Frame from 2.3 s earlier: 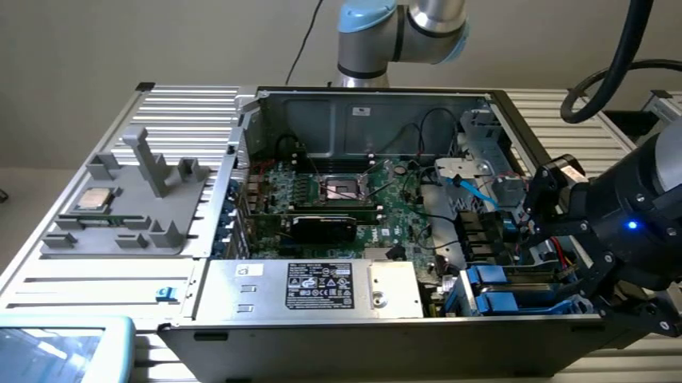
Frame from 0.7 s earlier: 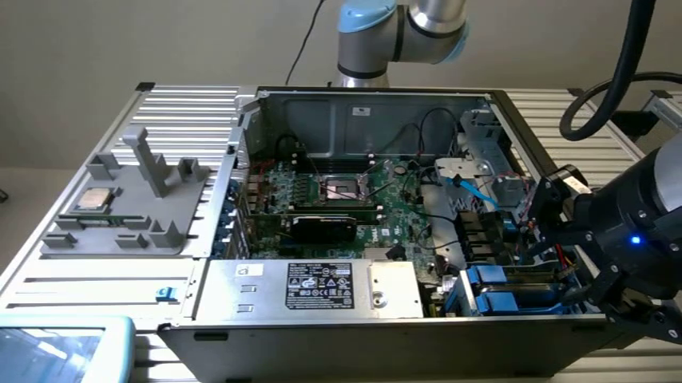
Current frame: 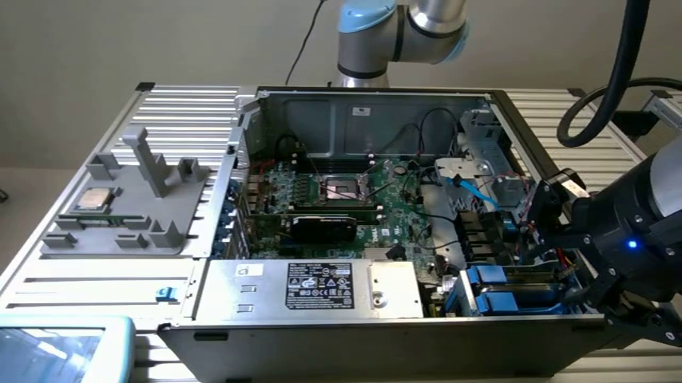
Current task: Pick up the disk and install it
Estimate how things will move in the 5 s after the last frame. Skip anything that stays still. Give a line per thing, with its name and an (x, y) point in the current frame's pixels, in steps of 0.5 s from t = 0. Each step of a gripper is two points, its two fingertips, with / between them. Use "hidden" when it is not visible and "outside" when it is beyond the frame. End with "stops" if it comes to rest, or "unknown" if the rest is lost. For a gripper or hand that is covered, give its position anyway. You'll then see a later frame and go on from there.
gripper: (571, 297)/(539, 254) (572, 298)/(539, 256) (575, 299)/(542, 257) (580, 301)/(546, 260) (581, 303)/(547, 261) (581, 303)/(546, 261) (579, 301)/(547, 262) (573, 295)/(551, 268) stops

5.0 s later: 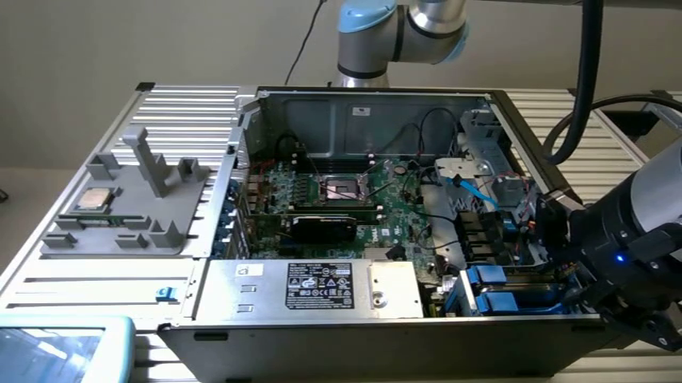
gripper: (572, 297)/(549, 270) (568, 293)/(552, 274) (565, 290)/(555, 277) (565, 290)/(555, 277) (562, 286)/(558, 281) stops

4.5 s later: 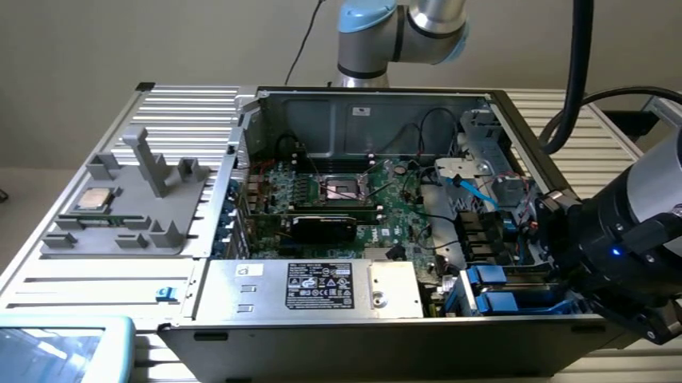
gripper: (561, 284)/(556, 278) (561, 284)/(557, 279) (561, 285)/(557, 280) (562, 286)/(557, 280) (562, 287)/(558, 281) (562, 286)/(557, 280) (559, 284)/(555, 278) (556, 290)/(551, 284) (552, 291)/(547, 285) (548, 286)/(544, 281) (543, 284)/(538, 278)

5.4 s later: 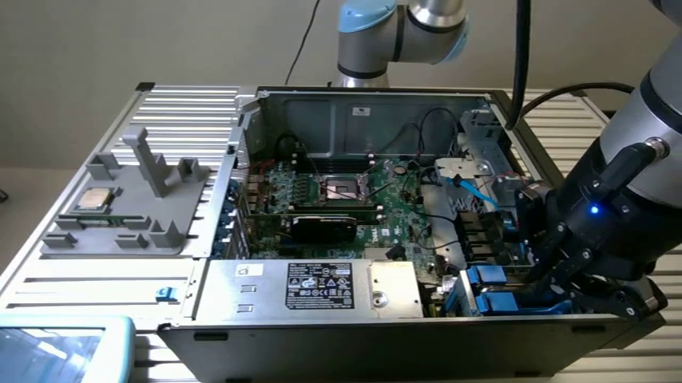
gripper: (539, 286)/(535, 281) (533, 288)/(529, 283) (532, 288)/(527, 283) (531, 288)/(527, 283) (532, 291)/(527, 285) stops

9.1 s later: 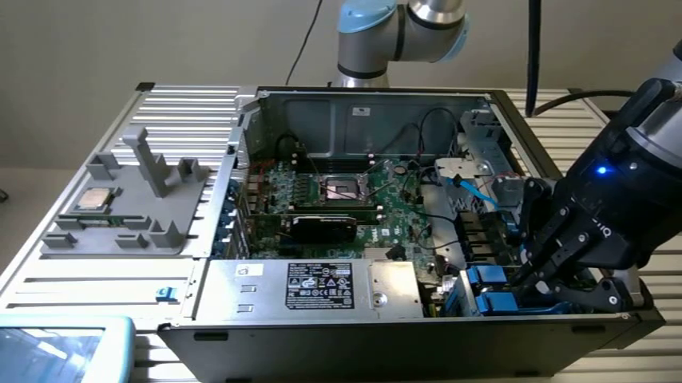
gripper: (525, 291)/(522, 285) (522, 290)/(519, 285) (519, 289)/(516, 284) (517, 289)/(515, 283) (516, 288)/(513, 282) (515, 288)/(513, 282) (513, 288)/(511, 282) stops

